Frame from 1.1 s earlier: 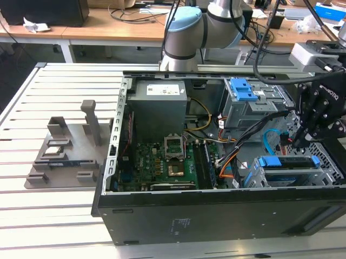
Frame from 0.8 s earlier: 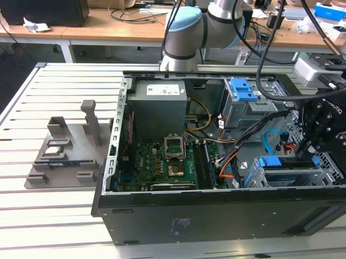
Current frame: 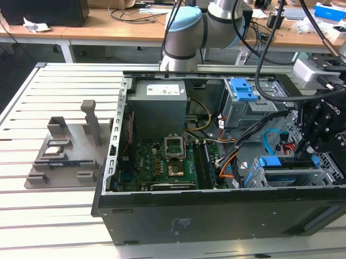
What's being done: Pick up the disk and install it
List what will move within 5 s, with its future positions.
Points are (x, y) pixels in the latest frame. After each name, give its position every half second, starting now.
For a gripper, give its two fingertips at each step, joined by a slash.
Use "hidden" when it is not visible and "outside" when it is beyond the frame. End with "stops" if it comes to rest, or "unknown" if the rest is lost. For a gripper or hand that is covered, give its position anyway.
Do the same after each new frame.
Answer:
robot gripper: (298, 156)/(300, 159) (299, 154)/(302, 157) (301, 152)/(303, 155) (302, 150)/(304, 153) (303, 148)/(306, 151) (306, 143)/(309, 147) (309, 139)/(311, 143) (309, 139)/(312, 142) (309, 138)/(313, 143) (305, 134)/(314, 146) (295, 130)/(303, 142)

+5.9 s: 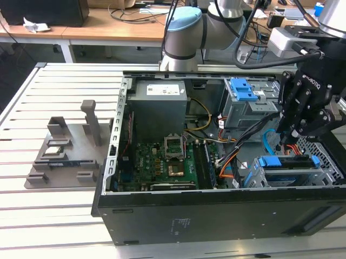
blue SATA cable plug: (284, 138) (284, 138) (284, 140) (285, 143) (286, 147) (288, 152) (290, 155) stops
robot gripper: (279, 132)/(285, 145) (280, 135)/(284, 142) (281, 138)/(284, 142) (282, 141)/(285, 146) (283, 146)/(286, 151) (285, 150)/(288, 155) (287, 153)/(290, 157) (288, 155)/(291, 159) (290, 151)/(293, 155) (292, 146)/(294, 151) (293, 142)/(296, 146)

